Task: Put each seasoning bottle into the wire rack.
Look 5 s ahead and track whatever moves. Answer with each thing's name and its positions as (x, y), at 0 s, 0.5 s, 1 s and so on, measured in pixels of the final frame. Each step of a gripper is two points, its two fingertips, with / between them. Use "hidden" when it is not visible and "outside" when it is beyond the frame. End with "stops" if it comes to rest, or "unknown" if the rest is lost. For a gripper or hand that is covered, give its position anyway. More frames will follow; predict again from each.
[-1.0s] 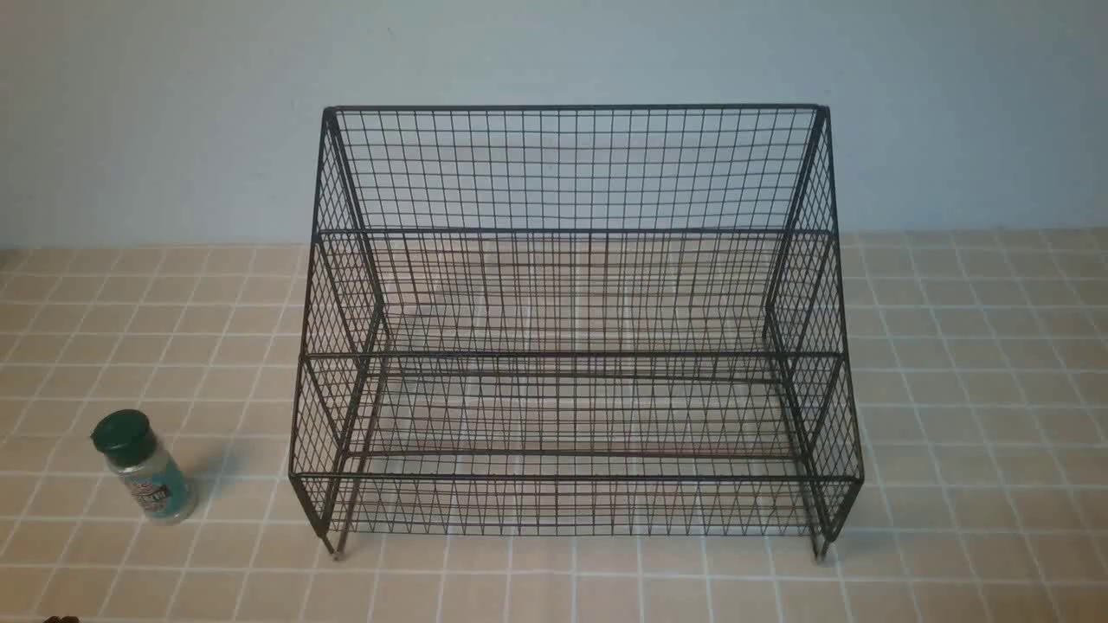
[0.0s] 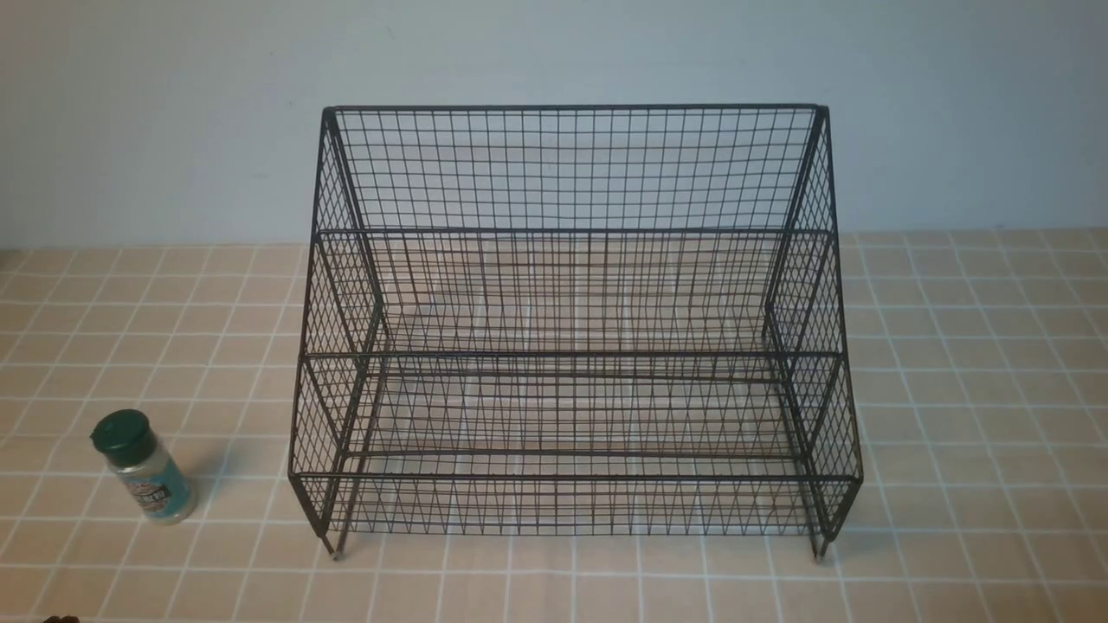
seasoning bottle with green cap: (144, 467) (144, 467) (144, 467) (144, 467) (144, 467) (144, 467) (144, 467) hidden (95, 419) (68, 383) (297, 373)
robot's left gripper: outside outside outside (15, 339)/(86, 321) (61, 391)/(137, 373) (98, 450)/(170, 435) (109, 449)/(178, 434) (131, 446)/(176, 438) (93, 388)/(145, 383) (55, 348)/(114, 348) (304, 350)/(352, 366)

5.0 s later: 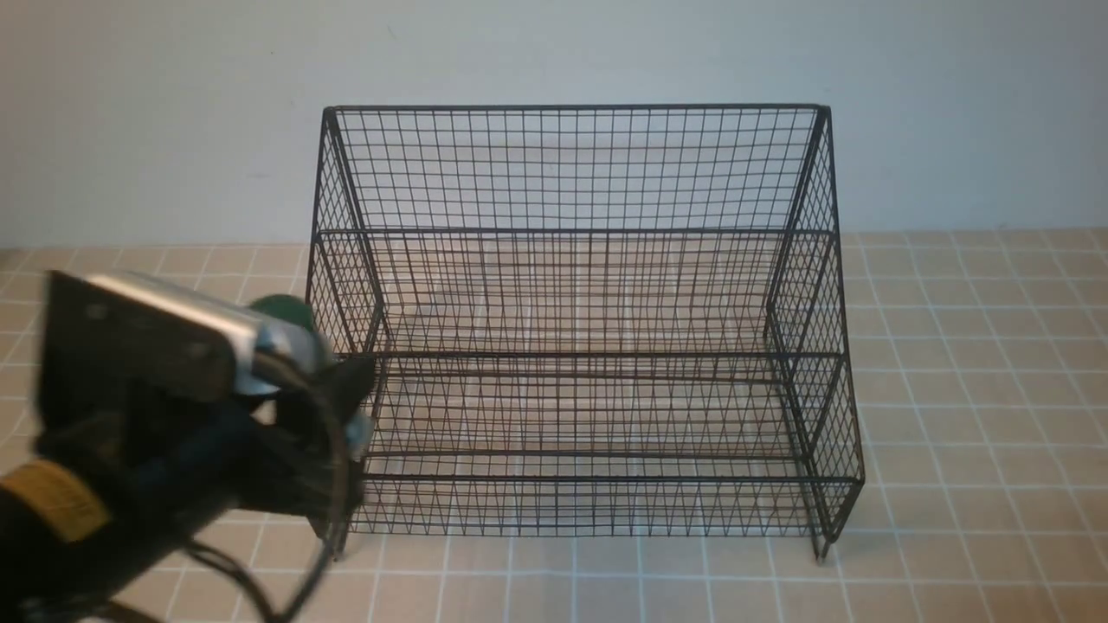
seasoning bottle with green cap: (313, 372) (407, 372) hidden hidden hidden (433, 429) stops
robot's left gripper: (318, 349)/(366, 365) (414, 355)/(457, 371) (426, 395)/(467, 410) (418, 395)/(460, 405) (412, 390)/(469, 403) (398, 368)/(458, 379) (369, 427)/(374, 429) (218, 534)/(218, 534) (186, 507)/(186, 507) (72, 477)/(72, 477) outside

